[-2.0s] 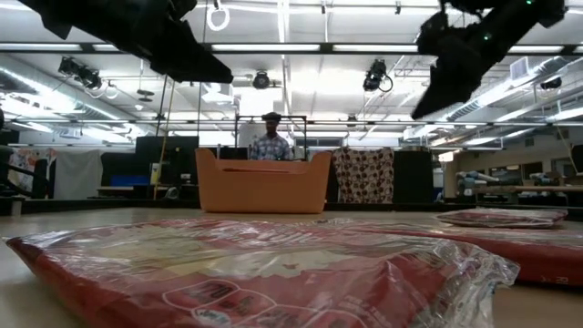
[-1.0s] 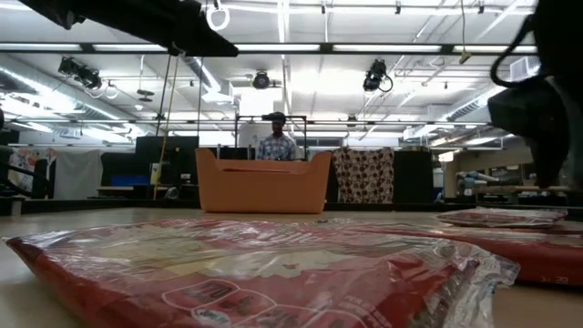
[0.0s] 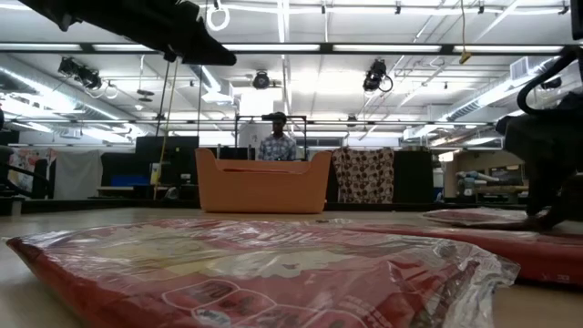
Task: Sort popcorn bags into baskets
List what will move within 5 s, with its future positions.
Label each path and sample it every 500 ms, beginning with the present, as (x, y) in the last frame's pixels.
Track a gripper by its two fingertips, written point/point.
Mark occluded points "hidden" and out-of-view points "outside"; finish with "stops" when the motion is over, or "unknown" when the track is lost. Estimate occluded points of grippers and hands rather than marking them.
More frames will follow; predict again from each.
red popcorn bag: (487, 217) (473, 212) (366, 135) (315, 115) (264, 96) (256, 131) (261, 161) (262, 167) stops
red popcorn bag: (485, 250) (485, 250) (485, 250) (485, 250) (485, 250) (485, 250) (485, 250) (485, 250) (485, 250) (458, 239) (414, 221)
robot's left gripper: (234, 61)/(238, 60) (229, 69)/(233, 68) (227, 73)/(230, 72) (221, 70)/(223, 68) (191, 54)/(190, 50) (169, 53)/(168, 47) (168, 53)/(168, 46) (168, 55)/(167, 48) (167, 62)/(167, 56) stops
robot's right gripper: (544, 232)/(531, 221) (511, 216)/(510, 216) (391, 128)/(391, 128) (305, 72)/(305, 72) (278, 77)/(278, 77) (265, 127)/(265, 127) (266, 153)/(270, 150) (269, 106)/(271, 109) (341, 143)/(328, 149) (449, 242)/(422, 237) (387, 191)/(376, 183)

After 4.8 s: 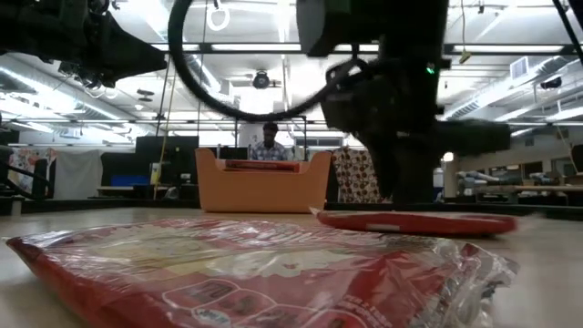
red popcorn bag: (418, 223) (407, 219) (407, 219) (407, 219) (406, 219) (398, 205) (388, 189) (360, 164) (325, 140) (310, 130) (310, 131)
robot's left gripper: (167, 64)/(166, 57) (167, 64)/(167, 57) (167, 64)/(167, 57) (167, 64)/(167, 57) (167, 65)/(166, 58) (167, 65)/(166, 58) (180, 67)/(175, 60) (208, 88)/(195, 84) (251, 101)/(242, 98) (271, 132)/(263, 129) (270, 137)/(269, 136)
robot's right gripper: (402, 211)/(387, 202) (421, 191)/(410, 179) (498, 212)/(481, 192) (501, 215)/(480, 195) (478, 233)/(461, 207) (466, 229)/(463, 226) (456, 182)/(456, 182) (438, 134)/(437, 134) (395, 107)/(395, 107) (374, 95)/(374, 96) (355, 59)/(355, 68)

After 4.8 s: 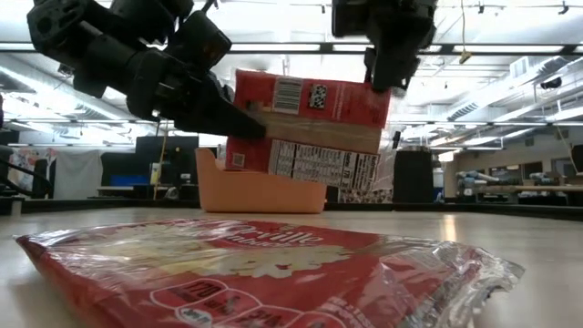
red popcorn bag: (309, 130) (311, 133) (313, 136) (315, 134) (318, 127) (319, 115) (314, 93) (283, 82) (265, 83) (264, 114) (254, 133)
robot's left gripper: (269, 135)/(267, 135) (272, 135)/(271, 134) (283, 132)/(283, 131) (282, 134)/(281, 133) (286, 126)/(287, 125) (285, 126)/(285, 124) (231, 107)/(230, 105) (205, 100)/(202, 94) (210, 88)/(207, 80) (222, 57)/(221, 47) (229, 53)/(230, 46)
robot's right gripper: (373, 88)/(372, 93) (329, 25)/(328, 40) (316, 82)/(316, 93) (311, 83)/(312, 91) (312, 100)/(312, 106) (316, 115)/(316, 115) (316, 83)/(316, 83) (279, 79)/(279, 78) (261, 68)/(262, 68) (260, 103)/(261, 103) (252, 130)/(253, 129)

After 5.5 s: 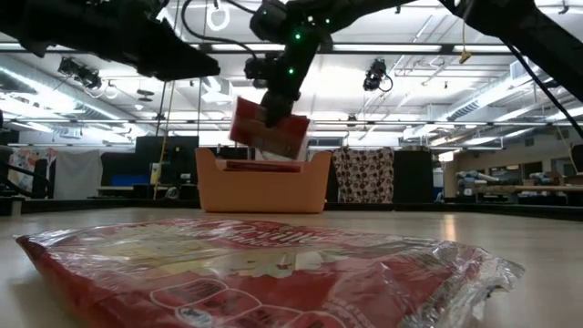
red popcorn bag: (270, 128) (266, 147) (266, 152) (266, 156) (266, 161) (266, 161) (266, 161) (266, 161) (266, 161) hidden hidden
red popcorn bag: (265, 277) (265, 277) (265, 277) (265, 277) (265, 277) (265, 277) (265, 277) (275, 276) (295, 266) (296, 235) (292, 198)
robot's left gripper: (221, 72)/(220, 67) (212, 78)/(206, 74) (214, 85)/(208, 83) (203, 74)/(189, 66) (190, 80)/(168, 69) (161, 92)/(118, 79) (64, 173)/outside (120, 211)/(39, 265) (120, 238)/(103, 250) (163, 167)/(162, 167) (204, 135)/(204, 135)
robot's right gripper: (266, 125)/(267, 124) (263, 144)/(264, 143) (263, 139)/(267, 132) (282, 106)/(284, 105) (314, 77)/(314, 84) (362, 97)/(357, 106) (396, 67)/(385, 80) (377, 42)/(370, 64) (406, 13)/(387, 46) outside/(335, 16) (244, 3)/(264, 32)

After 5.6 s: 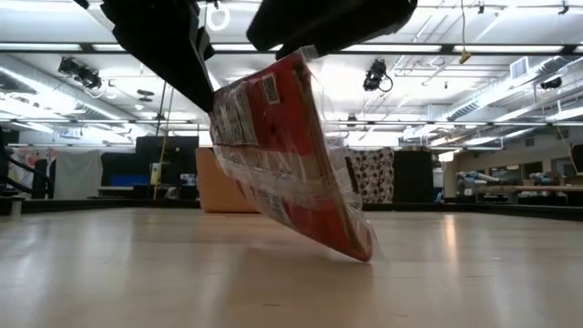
red popcorn bag: (288, 153) (296, 155) (303, 157) (303, 162) (278, 155) (247, 113) (240, 103) (256, 95) (266, 103) (267, 128) (268, 153)
robot's left gripper: (217, 110)/(217, 110) (222, 110)/(222, 109) (220, 106)/(220, 105) (210, 100)/(209, 100) (206, 87)/(182, 70) (251, 90)/(232, 77) (229, 118)/(225, 118) (242, 89)/(241, 89) (263, 99)/(264, 100) (258, 146)/(258, 147) (254, 127)/(256, 134)
robot's right gripper: (252, 44)/(280, 66) (226, 36)/(259, 62) (298, 133)/(313, 128) (334, 152)/(337, 140) (339, 150)/(339, 149) (285, 85)/(286, 85) (290, 70)/(292, 70) (376, 52)/(381, 48) (411, 106)/(415, 96) (412, 95)/(420, 90) (415, 94)/(422, 90)

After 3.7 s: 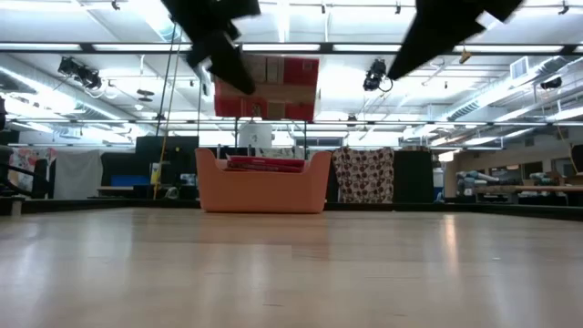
red popcorn bag: (266, 87) (267, 113) (267, 138) (268, 153) stops
robot's left gripper: (254, 90)/(254, 91) (260, 114)/(261, 115) (259, 147)/(259, 151) (253, 114)/(255, 116) (254, 70)/(252, 63) (239, 65)/(233, 54) (200, 34)/(190, 19) (180, 37)/(172, 22) (167, 72)/(163, 60) (163, 88)/(160, 79) (153, 74)/(149, 68)
robot's right gripper: (390, 78)/(395, 72) (413, 103)/(419, 94) (414, 96)/(421, 92) (415, 81)/(421, 78) (411, 89)/(415, 89) (423, 51)/(424, 59) outside (430, 13)/(430, 15) (434, 52)/(434, 53) (442, 68)/(442, 68) (452, 65)/(451, 66)

